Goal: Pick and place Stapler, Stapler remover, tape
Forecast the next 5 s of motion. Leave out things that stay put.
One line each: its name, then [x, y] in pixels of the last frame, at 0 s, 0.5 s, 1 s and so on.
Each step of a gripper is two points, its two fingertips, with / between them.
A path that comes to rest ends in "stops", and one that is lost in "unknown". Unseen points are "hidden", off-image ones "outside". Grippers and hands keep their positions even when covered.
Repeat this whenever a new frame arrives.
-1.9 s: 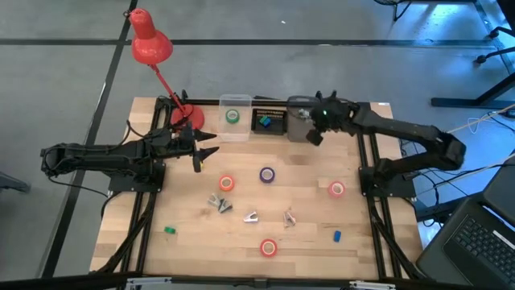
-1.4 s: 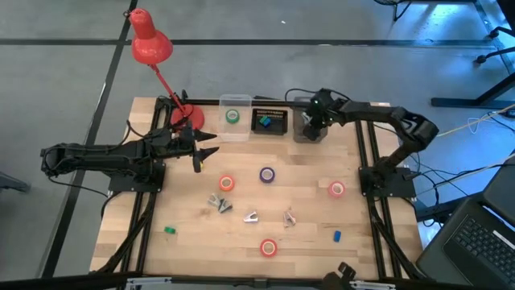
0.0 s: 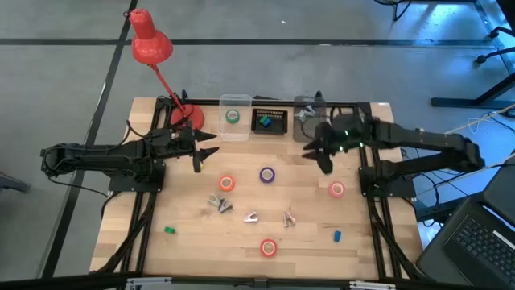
orange tape roll: [227, 183] [227, 183] [227, 183] [227, 183] [227, 183] [237, 163] [242, 143] [241, 132] [240, 121] stops
robot's left gripper: [217, 136]/[220, 147] [218, 146]/[219, 158] [221, 164]/[224, 173] [223, 171]/[226, 180] [226, 177]/[226, 179] [242, 162]/[242, 163] [236, 111]/[236, 112] [240, 114]/[241, 115] [238, 112]/[240, 117] [233, 104]/[237, 114] [213, 162]/[213, 172]
robot's right gripper: [302, 157]/[303, 150] [298, 170]/[300, 164] [295, 166]/[296, 160] stops

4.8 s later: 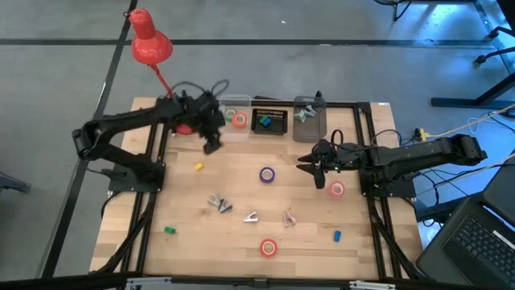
pink staple remover: [289, 218] [289, 218] [289, 218] [289, 218] [289, 218] [289, 206] [289, 185] [289, 164] [294, 149] [300, 134] [306, 120]
robot's left gripper: [220, 139]/[222, 148] [213, 172]/[211, 183] [221, 172]/[219, 183] [223, 167]/[222, 178] [226, 152]/[227, 163] [225, 148]/[226, 159] [225, 148]/[226, 159] [224, 149]/[226, 160] [217, 139]/[219, 148] [212, 133]/[215, 142] [212, 134]/[215, 142]
robot's right gripper: [297, 166]/[298, 160] [297, 164]/[298, 157] [297, 164]/[298, 158] [302, 193]/[304, 188] [296, 215]/[298, 211] [290, 223]/[292, 220] [287, 214]/[287, 214] [288, 170]/[288, 170] [317, 136]/[317, 136] [319, 117]/[319, 117] [313, 120]/[313, 120]

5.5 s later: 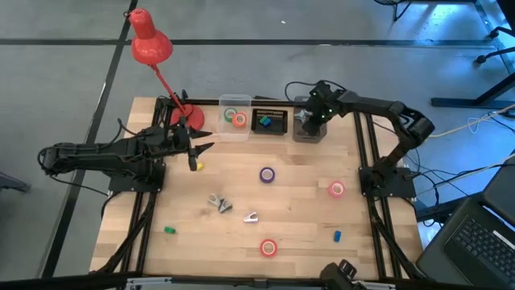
robot's right gripper: [310, 123]/[312, 121] [312, 147]/[314, 144] [325, 199]/[327, 197] [329, 219]/[333, 218] [339, 232]/[345, 232] [335, 234]/[341, 234] [336, 236]/[343, 236] [343, 242]/[350, 241] [338, 238]/[341, 237] [301, 195]/[303, 193] [282, 140]/[284, 138]

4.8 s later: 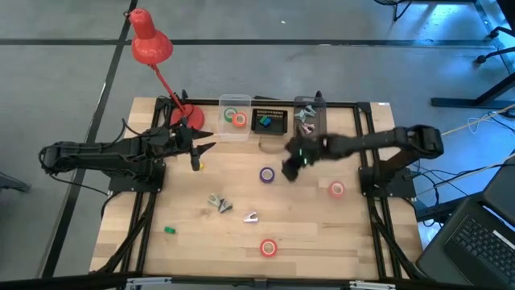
robot's left gripper: [214, 134]/[216, 142] [215, 134]/[218, 142] [216, 135]/[219, 143] [216, 135]/[219, 143] [216, 135]/[219, 143] [227, 148]/[228, 156] [260, 159]/[258, 167] [263, 172]/[260, 179] stops
robot's right gripper: [284, 164]/[285, 162] [276, 121]/[278, 119] [274, 120]/[275, 118] [276, 122]/[279, 119] [271, 118]/[278, 109] [299, 133]/[307, 126] [306, 138]/[314, 132] stops

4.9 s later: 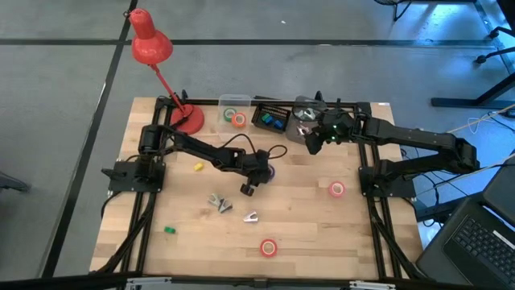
purple tape roll: [267, 172] hidden hidden hidden hidden hidden hidden hidden [229, 122] stops
robot's left gripper: [265, 175]/[262, 180] [262, 176]/[261, 177] [252, 153]/[252, 155] [237, 124]/[236, 126] [233, 121]/[233, 123] [232, 129]/[231, 131] [229, 122]/[228, 131] [235, 110]/[236, 122] [218, 150]/[221, 159] [213, 181]/[211, 192] [217, 187]/[214, 197]

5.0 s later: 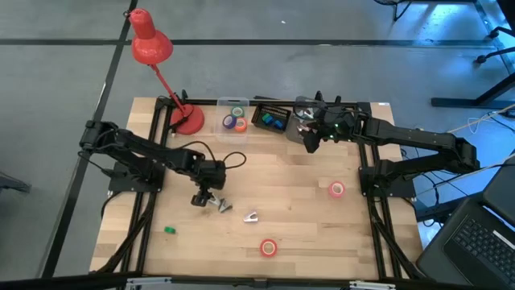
pale green staple remover: [214, 200] [214, 201] [216, 204] hidden [245, 155] [267, 151] [278, 152] [278, 152] [279, 152] hidden hidden
robot's left gripper: [217, 187]/[214, 197] [219, 191]/[216, 198] [215, 202]/[214, 203] [229, 176]/[229, 176] [241, 150]/[241, 150] [263, 146]/[263, 146] [275, 147]/[275, 147] [275, 148]/[275, 148] [274, 148]/[274, 150] [251, 119]/[255, 130] [249, 128]/[252, 138]
robot's right gripper: [300, 133]/[307, 126] [300, 133]/[307, 126] [300, 133]/[307, 126] [300, 133]/[307, 126] [289, 145]/[292, 136] [275, 161]/[277, 151] [272, 162]/[274, 154] [273, 160]/[273, 158] [274, 161]/[274, 160] [281, 156]/[281, 155] [305, 121]/[306, 120]

